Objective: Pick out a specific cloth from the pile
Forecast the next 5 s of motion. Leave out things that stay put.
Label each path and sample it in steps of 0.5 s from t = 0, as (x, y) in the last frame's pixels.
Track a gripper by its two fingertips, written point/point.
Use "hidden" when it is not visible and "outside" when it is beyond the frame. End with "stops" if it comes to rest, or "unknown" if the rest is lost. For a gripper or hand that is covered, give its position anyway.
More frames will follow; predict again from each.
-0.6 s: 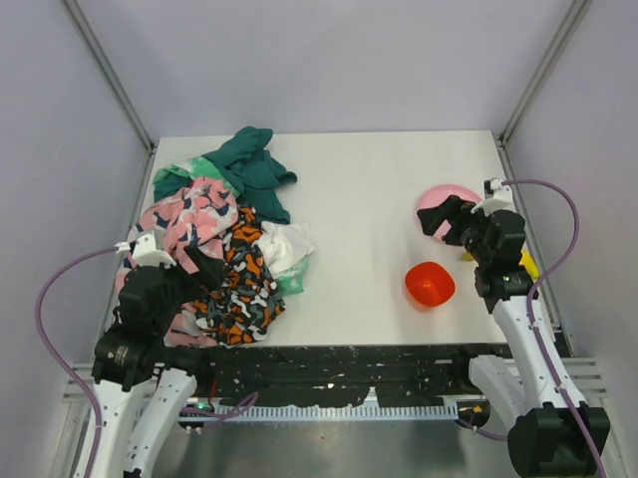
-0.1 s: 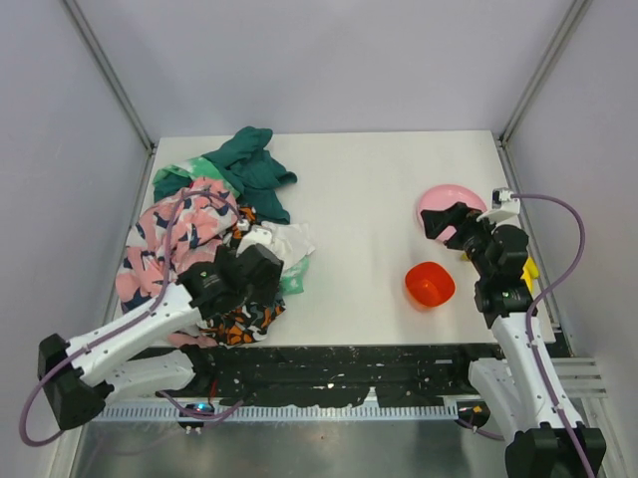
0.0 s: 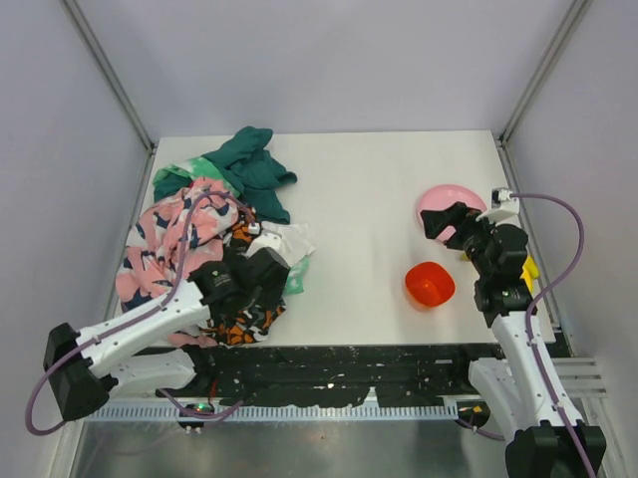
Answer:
purple cloth: hidden hidden (184, 279) hidden hidden (214, 274) (213, 274) (222, 270) (258, 244) (307, 182) (342, 134)
pink patterned cloth: (174, 244) (176, 241) (177, 238) (173, 235) (163, 236) (152, 237) (151, 237) (150, 238) (162, 253) (177, 270) (178, 275)
orange and black camouflage cloth: (239, 284) (239, 282) (239, 280) (232, 271) (215, 258) (199, 245) (197, 244) (195, 247) (195, 249) stops
green and white cloth: (257, 231) (254, 229) (251, 227) (246, 219) (238, 207) (230, 195) (230, 191) (227, 193) (222, 195) (218, 202) (216, 204)
dark teal cloth: (243, 173) (240, 171) (238, 168) (236, 165) (238, 162) (239, 160) (238, 158) (236, 157) (234, 159) (233, 163) (236, 167)
left gripper: (273, 286)/(281, 291) (274, 276)/(282, 277) (276, 267)/(283, 263) (262, 249)/(269, 244) (232, 223)/(239, 220) (202, 197)/(209, 195) (198, 195)/(205, 193) (193, 197)/(200, 195) (186, 197)/(193, 195) (183, 199)/(190, 197) (180, 202)/(188, 202)
right gripper: (421, 212)/(430, 238) (420, 212)/(429, 239) (419, 213)/(428, 240) (389, 221)/(399, 240) (317, 240)/(327, 236) (246, 259)/(256, 231) (228, 265)/(237, 236) (247, 252)/(251, 246) (286, 207)/(289, 202) (331, 112)/(334, 106) (365, 31)/(368, 25)

